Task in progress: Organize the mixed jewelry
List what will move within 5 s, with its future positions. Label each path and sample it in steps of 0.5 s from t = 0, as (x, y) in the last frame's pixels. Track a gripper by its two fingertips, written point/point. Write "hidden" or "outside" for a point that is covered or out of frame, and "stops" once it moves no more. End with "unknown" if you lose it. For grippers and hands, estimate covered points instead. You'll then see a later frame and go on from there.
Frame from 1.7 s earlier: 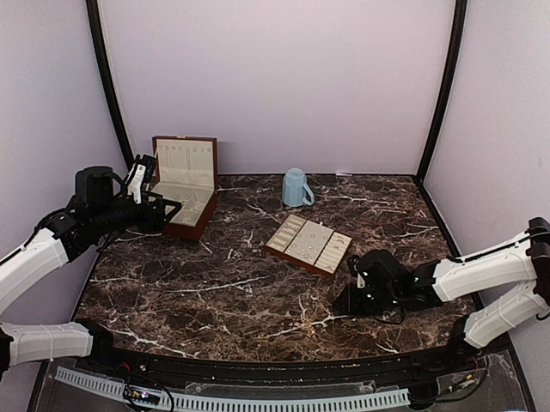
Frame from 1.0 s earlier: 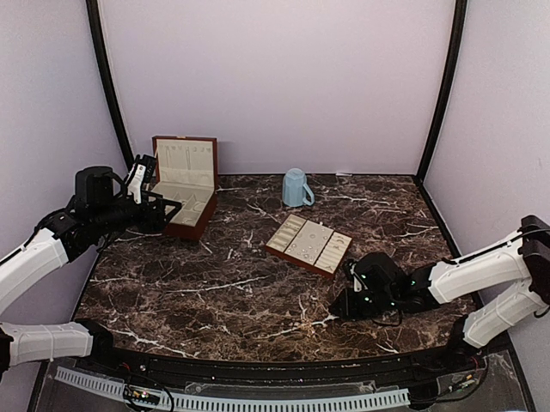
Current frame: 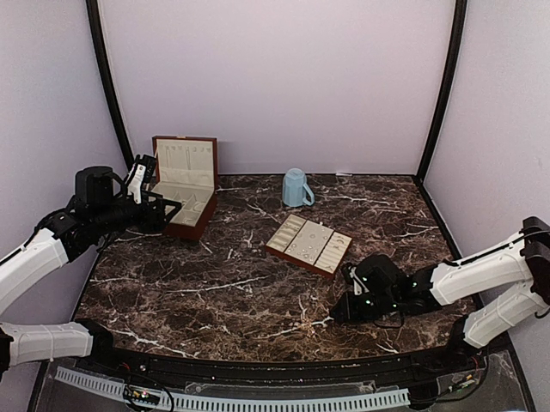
tiny earring: (326, 313) (326, 313) (326, 313) (323, 311) (321, 305) (319, 299) (316, 296) stops
robot's left gripper: (162, 198)/(180, 205) (162, 198)/(180, 205) (162, 198)/(180, 205) (163, 198)/(180, 206) (205, 216)/(219, 221) (274, 267)/(288, 273) (302, 282)/(313, 288) (307, 295)/(314, 300) (311, 298)/(316, 300) stops
robot's right gripper: (330, 314)/(334, 314) (330, 313)/(332, 313) (326, 312)/(329, 312) (324, 310)/(326, 310) (324, 303)/(324, 303) (321, 299)/(322, 299) (317, 296)/(317, 296) stops

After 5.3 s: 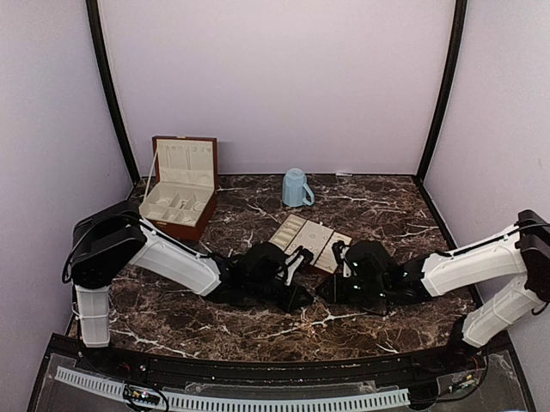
tiny earring: (315, 291) (312, 279) (306, 274) (303, 272) (302, 270) (302, 268) stops
robot's left gripper: (311, 300)/(312, 300) (300, 275)/(301, 275) (299, 271)/(299, 272) (299, 269)/(300, 269) (300, 269)/(300, 270) (300, 269)/(300, 269) stops
robot's right gripper: (317, 290)/(325, 290) (317, 280)/(328, 281) (307, 271)/(309, 272) (304, 273)/(305, 274) (304, 270)/(304, 271) stops

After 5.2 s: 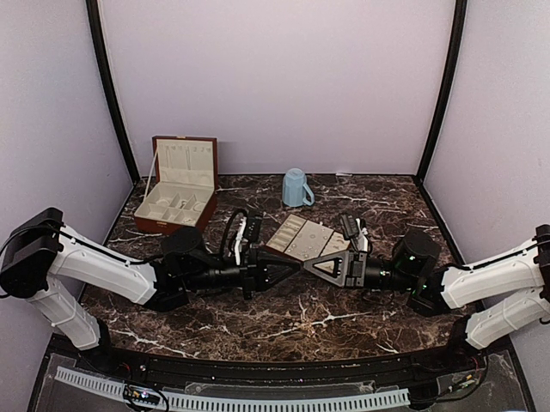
tiny earring: (302, 264) (302, 264) (310, 260) (324, 248) (326, 243) (319, 244) (318, 241) (315, 240) (311, 238) stops
robot's left gripper: (299, 265)/(299, 265) (299, 264)/(299, 265) (292, 264)/(297, 277) (239, 230)/(250, 239) (187, 221)/(202, 227) (180, 226)/(196, 236) stops
robot's right gripper: (304, 266)/(304, 267) (304, 266)/(304, 267) (311, 261)/(311, 261) (332, 243)/(335, 244) (326, 243)/(329, 243) (321, 243)/(324, 243) (319, 240)/(322, 240) (316, 240)/(319, 239) (312, 238)/(314, 237) stops

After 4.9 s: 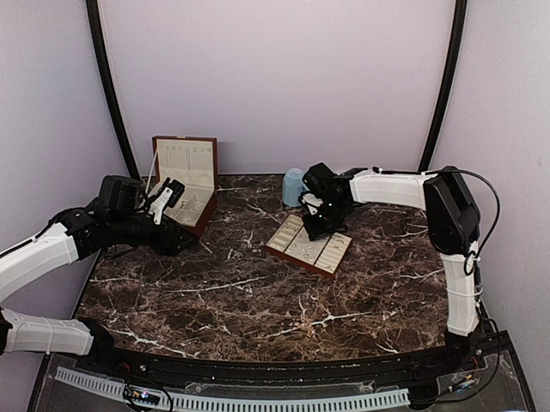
robot's right gripper: (312, 238)/(314, 238) (312, 238)/(315, 237) (313, 238)/(316, 238) (313, 239)/(315, 238) (311, 238)/(314, 237) (304, 237)/(307, 235) (302, 236)/(306, 235) (297, 236)/(307, 233) (301, 232)/(311, 229) stops

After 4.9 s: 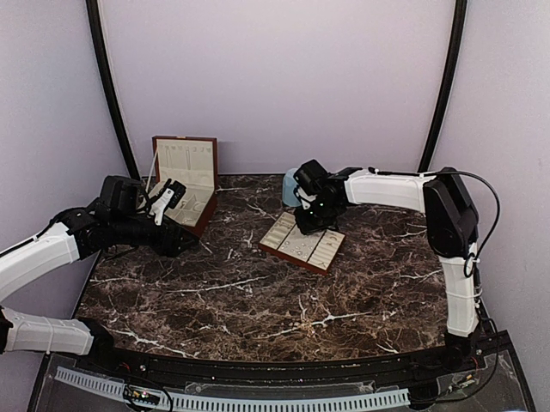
robot's left gripper: (183, 229)/(198, 239) (183, 229)/(198, 239) (183, 229)/(198, 239) (183, 229)/(198, 239) (183, 229)/(198, 239) (183, 229)/(198, 239) (183, 229)/(198, 239) (182, 229)/(197, 239) (169, 221)/(188, 232) (140, 210)/(160, 208) (160, 200)/(177, 198)
robot's right gripper: (303, 231)/(308, 230) (303, 233)/(308, 232) (303, 234)/(307, 233) (302, 237)/(306, 236) (301, 238)/(310, 235) (303, 235)/(309, 233) (302, 234)/(305, 233) (302, 235)/(304, 234) (308, 216)/(323, 215) (337, 232)/(356, 236) (329, 241)/(342, 246)

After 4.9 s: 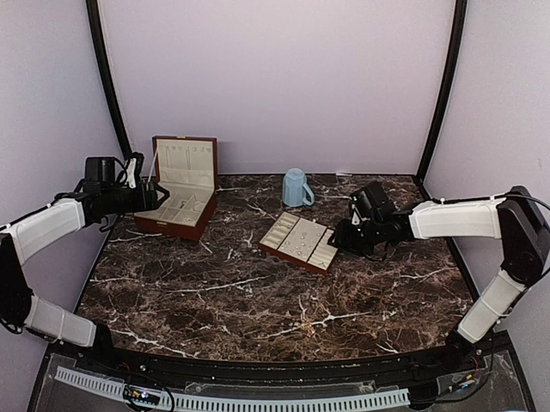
brown jewelry box with cream lining: (180, 189) (180, 189) (180, 189) (184, 195) (199, 217) (224, 230) (238, 232) stops
flat cream jewelry tray: (302, 243) (302, 243) (302, 243) (302, 243) (302, 243) (313, 242) (323, 241) stops
tiny earring: (302, 237) (302, 237) (302, 237) (302, 237) (302, 237) (313, 236) (323, 235) stops
robot's left gripper: (153, 197)/(170, 195) (187, 206)/(202, 205) (196, 220)/(205, 220) (204, 229)/(206, 229) (226, 260)/(229, 260) (264, 270)/(267, 270) (275, 269)/(293, 267) (234, 234)/(258, 231) (235, 240)/(256, 241) (236, 242)/(256, 243) (232, 246)/(251, 249)
robot's right gripper: (330, 241)/(343, 246) (329, 239)/(341, 245) (328, 239)/(340, 244) (330, 243)/(342, 248) (337, 245)/(349, 250) (343, 250)/(354, 255) (339, 254)/(353, 257) (315, 313)/(326, 309) (301, 326)/(310, 322) (291, 332)/(295, 329) (294, 302)/(295, 302)

